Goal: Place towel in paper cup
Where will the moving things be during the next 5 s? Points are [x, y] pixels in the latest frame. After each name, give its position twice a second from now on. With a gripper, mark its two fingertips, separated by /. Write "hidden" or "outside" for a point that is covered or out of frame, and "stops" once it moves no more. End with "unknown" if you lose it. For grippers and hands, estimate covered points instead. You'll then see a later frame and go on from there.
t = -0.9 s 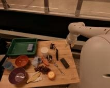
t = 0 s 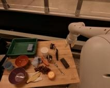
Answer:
robot's right gripper: [65, 46]/[73, 46] [65, 46]/[73, 46] [65, 47]/[73, 46] [63, 46]/[71, 46] [54, 44]/[61, 43] [45, 45]/[52, 43] [37, 50]/[43, 46] [37, 50]/[43, 46] [32, 53]/[38, 47] [30, 57]/[35, 51] [30, 57]/[35, 51]

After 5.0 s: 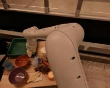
gray crumpled towel: [37, 61] [37, 61] [37, 62] [37, 62] [37, 63] [37, 62] [37, 53] hidden [46, 44] [44, 47] [44, 50]
robot's right gripper: [30, 57]/[35, 51] [31, 59]/[36, 53] [32, 61]/[36, 56] [35, 63]/[39, 58] [37, 60]/[37, 60] [36, 57]/[36, 57] [37, 49]/[37, 48] [42, 38]/[42, 38] [46, 39]/[46, 38] [44, 43]/[44, 43] [43, 48]/[44, 46]

